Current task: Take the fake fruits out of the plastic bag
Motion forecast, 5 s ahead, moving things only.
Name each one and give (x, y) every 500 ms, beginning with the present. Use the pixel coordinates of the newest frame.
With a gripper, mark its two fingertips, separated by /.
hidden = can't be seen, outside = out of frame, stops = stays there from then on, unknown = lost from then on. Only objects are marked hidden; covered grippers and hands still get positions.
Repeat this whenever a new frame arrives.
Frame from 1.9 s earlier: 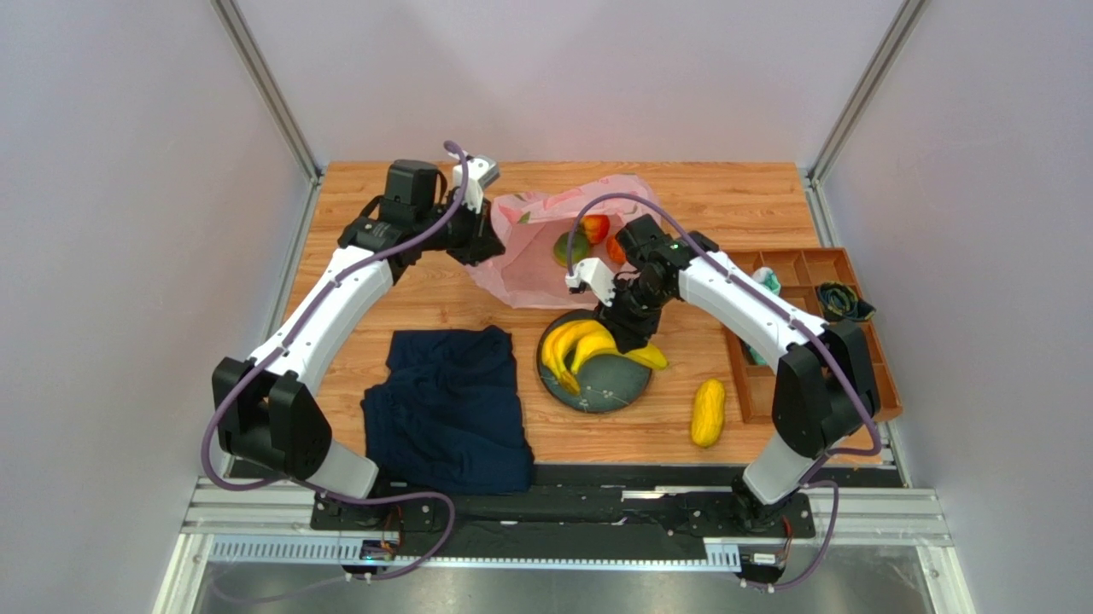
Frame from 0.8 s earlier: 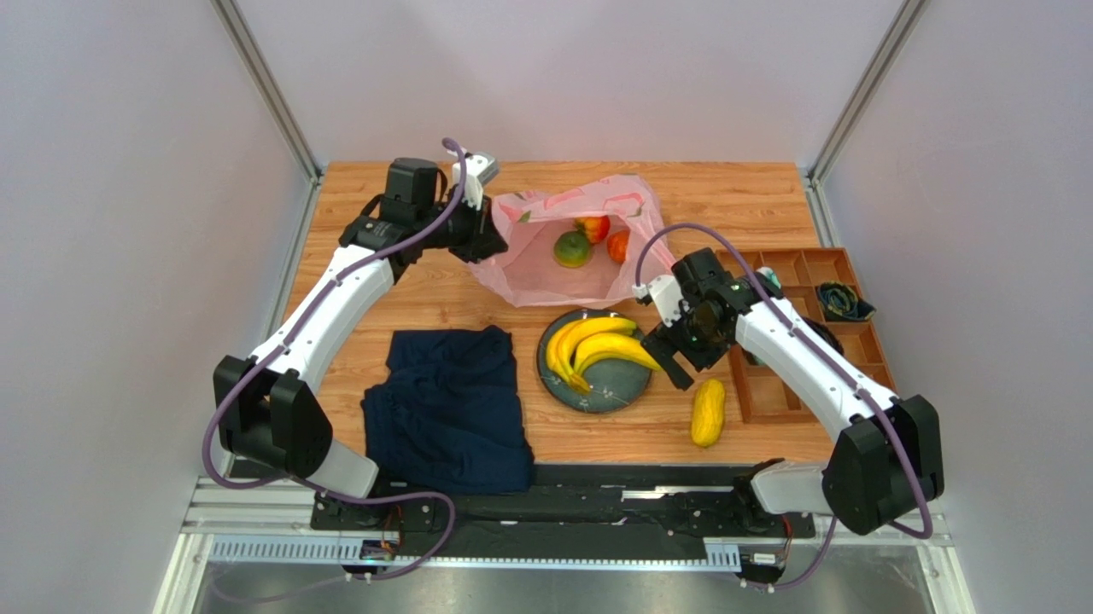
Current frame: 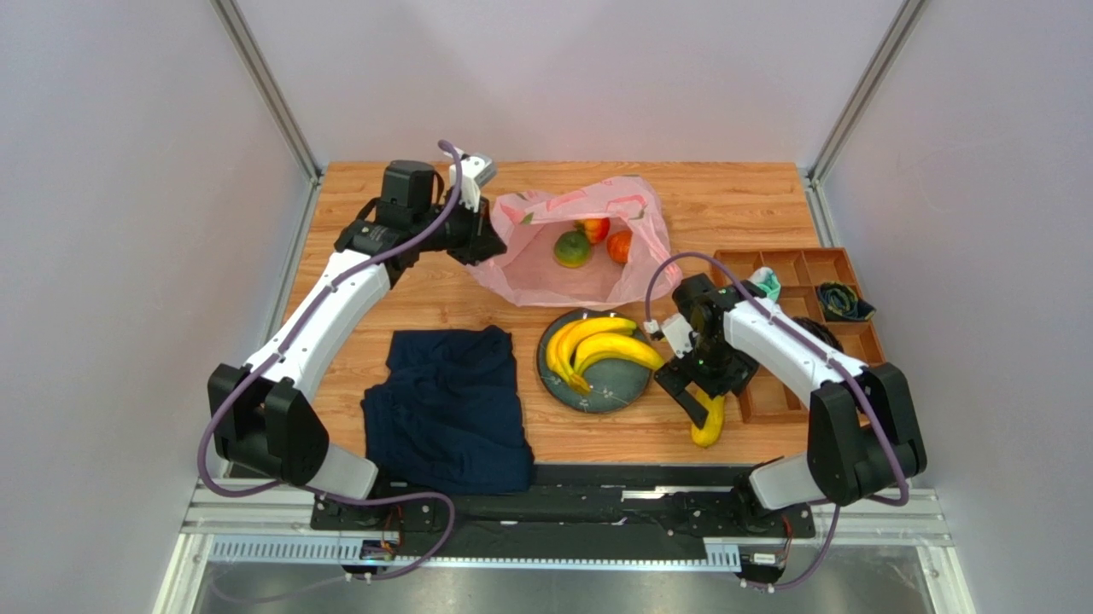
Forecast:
oblong yellow fruit: (707, 413) (709, 411) (712, 409) (710, 409) (710, 409) (707, 402) (658, 381) hidden (620, 372) stops
robot's right gripper: (700, 426)/(735, 394) (703, 432)/(737, 403) (701, 403)/(719, 389) (688, 397)/(697, 388) (694, 416)/(723, 387) (707, 410)/(722, 396) (664, 404)/(666, 384) (624, 374)/(617, 352) (621, 366)/(613, 313) (591, 262)/(612, 231) (588, 248)/(606, 230)

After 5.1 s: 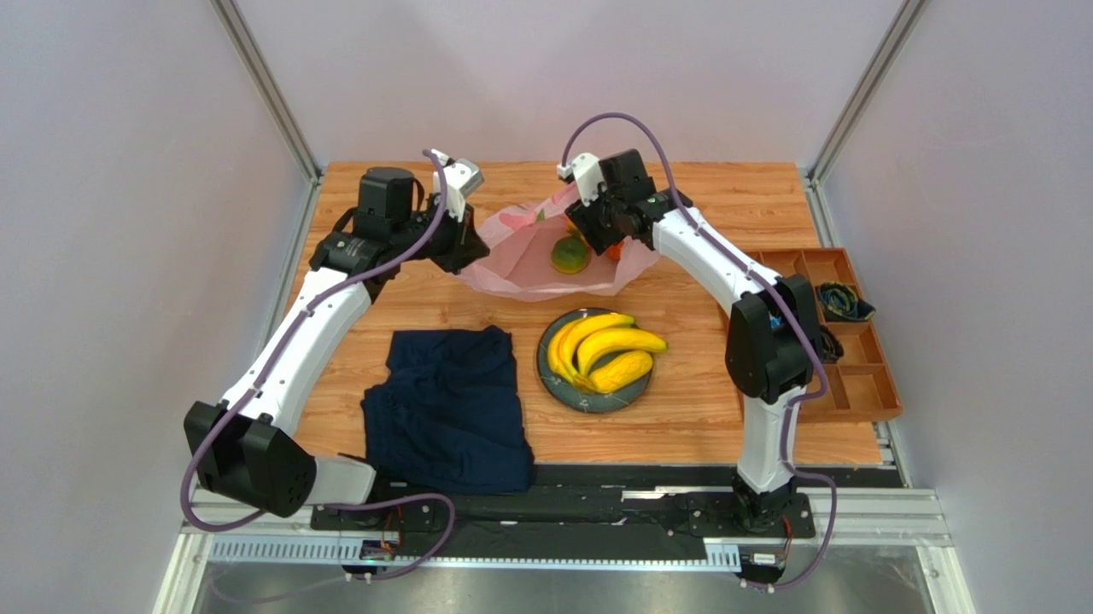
pink plastic bag: (560, 249) (556, 246) (544, 264) (534, 269) (540, 259) (553, 261) (566, 265) (557, 269) (557, 263) (575, 263) (576, 261)
small orange pumpkin: (611, 246) hidden hidden hidden hidden (606, 258) hidden (617, 261) hidden (623, 254) (622, 265)
robot's left gripper: (489, 250)/(489, 250) (475, 239)/(475, 239) (477, 281)/(477, 281) (488, 285)/(488, 285) (492, 279)/(492, 279) (498, 270)/(498, 270) (507, 293)/(507, 293) (507, 302)/(507, 302) (508, 303)/(508, 303) (515, 292)/(515, 292) (522, 281)/(522, 281)
robot's right gripper: (592, 240)/(611, 224) (611, 261)/(631, 244) (585, 279)/(603, 258) (565, 257)/(589, 231) (604, 271)/(622, 241) (604, 257)/(612, 246) (613, 300)/(622, 289) (594, 260)/(605, 246) (605, 251)/(615, 237) (583, 209)/(587, 203) (589, 260)/(598, 249)

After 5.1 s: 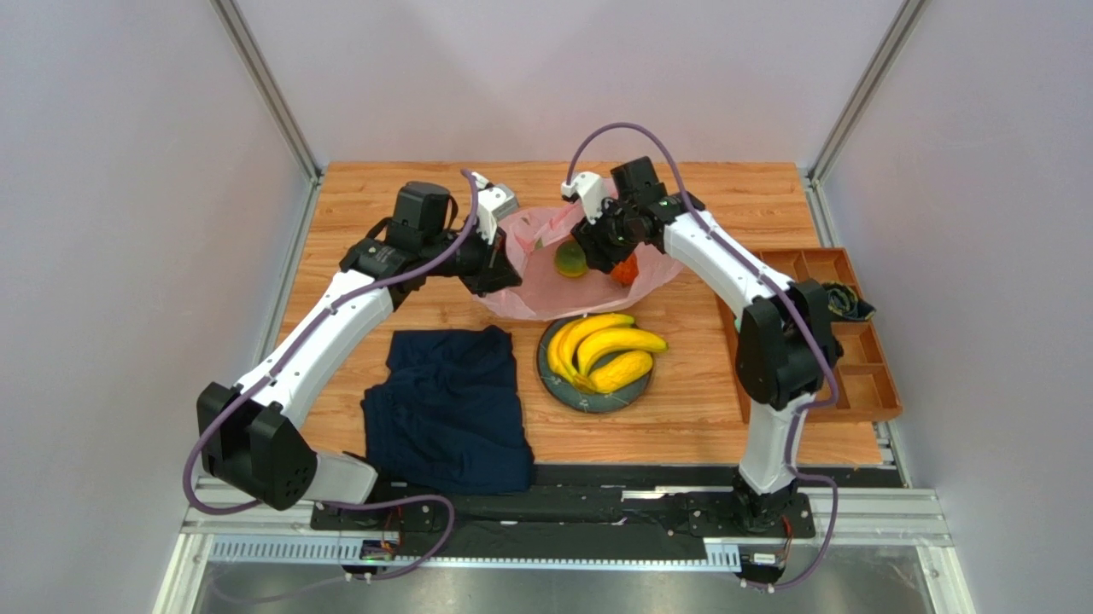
pink plastic bag: (576, 261) (562, 261) (570, 256) (594, 260) stops
small orange pumpkin: (622, 268) hidden (589, 229) (607, 299) (640, 384) (619, 385) (608, 387) (607, 394) (615, 397) stops
robot's right gripper: (591, 265)/(605, 248) (619, 276)/(634, 251) (587, 246)/(600, 225) (587, 302)/(596, 284) (638, 410)/(635, 382) (615, 397)/(612, 367) (604, 406)/(598, 377) (606, 415)/(599, 388) (613, 422)/(600, 374) (623, 422)/(608, 373) (627, 373)/(619, 320)

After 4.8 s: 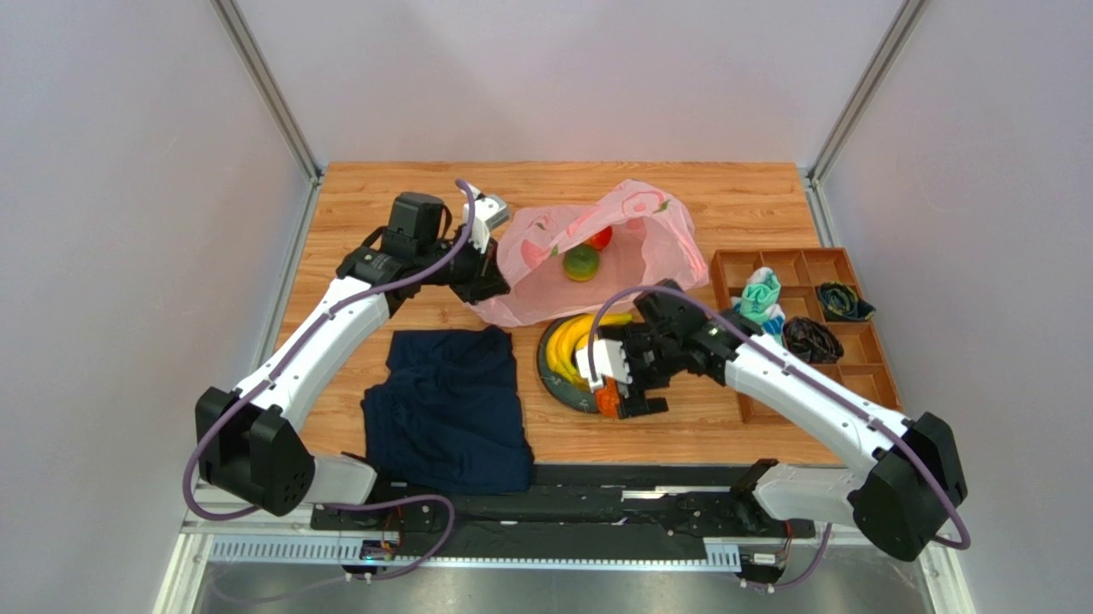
pink plastic bag: (596, 258) (591, 261) (559, 263) (553, 270) (550, 272) (553, 266) (565, 259) (555, 278) (541, 294) (530, 298) (519, 296)
red-orange round fruit: (598, 235) hidden (587, 246) (568, 253) hidden hidden (554, 254) hidden hidden hidden hidden
green round fruit: (581, 263) (579, 263) (571, 266) (555, 269) (547, 269) (545, 270) (546, 271) (542, 285) (536, 290) hidden (502, 298)
robot's left gripper: (510, 289)/(510, 289) (511, 292)/(511, 292) (518, 296)/(518, 296) (533, 315)/(533, 315) (536, 309)/(536, 309) (535, 309)/(535, 309) (533, 308)/(533, 308) (519, 351)/(519, 351) (517, 356)/(517, 356) (511, 366)/(511, 366) (510, 368)/(510, 368)
robot's right gripper: (627, 406)/(614, 355) (585, 276)/(597, 249) (572, 265)/(598, 242) (549, 274)/(574, 251) (538, 276)/(563, 254) (546, 274)/(559, 262) (569, 278)/(582, 264) (549, 302)/(569, 278) (527, 307)/(555, 279) (516, 308)/(545, 280) (490, 313)/(516, 287)

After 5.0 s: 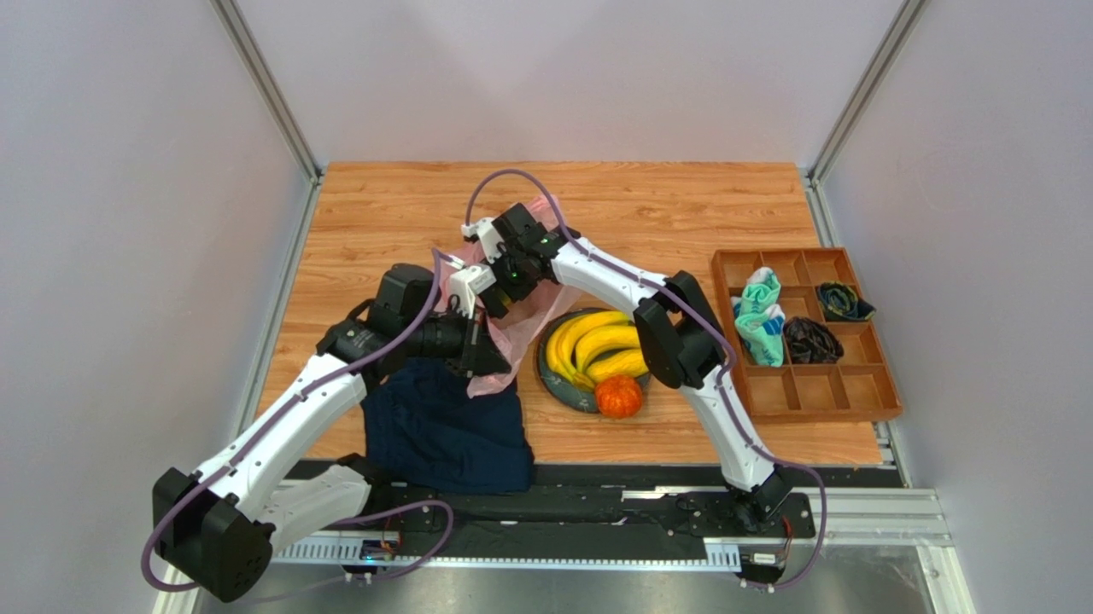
pink plastic bag: (519, 297) (507, 288) (499, 280) (491, 315) (481, 333) (472, 324) (473, 319) (476, 317) stops
red-orange round fruit: hidden hidden (483, 254) (500, 287) (511, 309) (519, 302) hidden hidden (535, 292) (535, 296) hidden
green round fruit: (502, 298) hidden hidden hidden (472, 309) (469, 302) hidden hidden (475, 293) (477, 295) hidden
green toy watermelon: hidden hidden hidden hidden hidden hidden hidden hidden hidden (914, 592) (923, 571)
robot's left gripper: (511, 368)/(511, 368) (508, 365)/(508, 365) (493, 349)/(493, 349) (474, 333)/(474, 333) (437, 385)/(437, 385) (449, 363)/(449, 363) (453, 368)/(453, 368) (453, 375)/(453, 375) (455, 368)/(455, 368) (458, 359)/(458, 359) (459, 359)/(459, 359)
robot's right gripper: (491, 313)/(518, 287) (475, 298)/(489, 287) (523, 296)/(526, 293) (552, 292)/(558, 283) (497, 339)/(504, 325) (486, 321)/(498, 294) (498, 312)/(506, 273) (515, 288)/(518, 271) (507, 285)/(508, 281) (499, 292)/(502, 280) (532, 303)/(529, 274)

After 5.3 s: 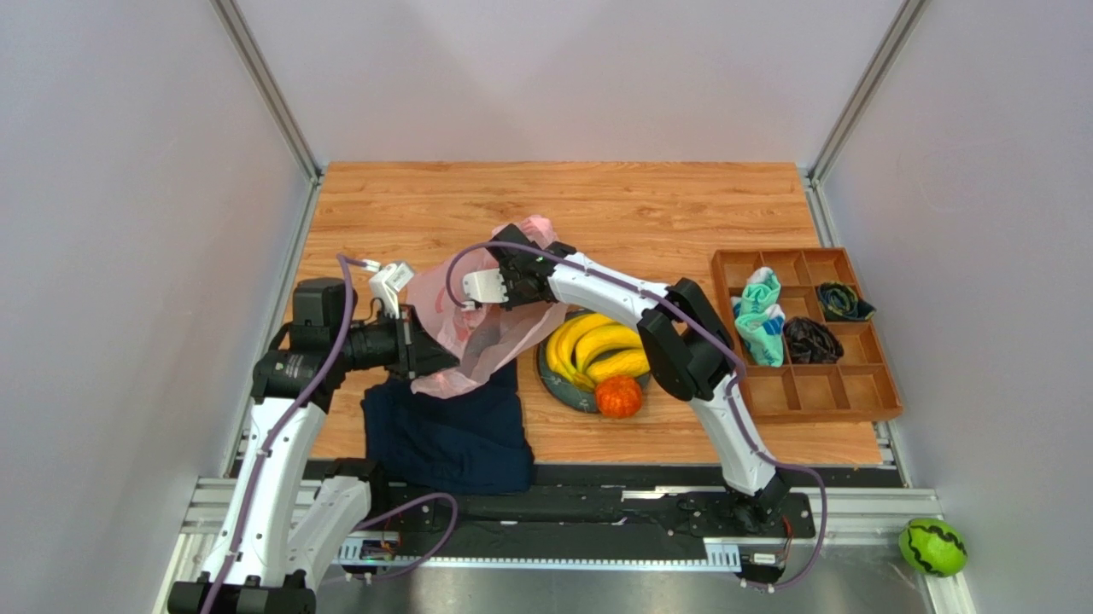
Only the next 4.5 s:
pink plastic bag: (482, 314) (492, 310) (489, 308) (477, 336) (478, 340) (474, 334) (479, 324) (485, 307) (491, 292) (494, 287)
red-orange round fruit: hidden (548, 287) (545, 289) (524, 307) hidden hidden hidden (523, 310) (573, 332) (616, 346)
green round fruit: hidden (488, 290) (487, 297) (482, 321) hidden hidden hidden (494, 278) stops
green toy watermelon: (932, 548) (922, 539) (914, 551) (907, 559) (913, 549) stops
robot's left gripper: (458, 360)/(458, 360) (460, 353)/(460, 353) (457, 331)/(457, 331) (450, 381)/(450, 381) (451, 380)/(451, 380) (453, 383)/(453, 383) (452, 386)/(452, 386) (455, 356)/(455, 356) (453, 332)/(453, 332) (449, 323)/(449, 323)
robot's right gripper: (540, 286)/(539, 278) (509, 288)/(509, 282) (513, 300)/(515, 287) (526, 337)/(534, 300) (524, 345)/(536, 303) (529, 313)/(541, 272) (537, 295)/(542, 270) (503, 296)/(508, 266) (596, 357)/(601, 329) (606, 361)/(611, 334)

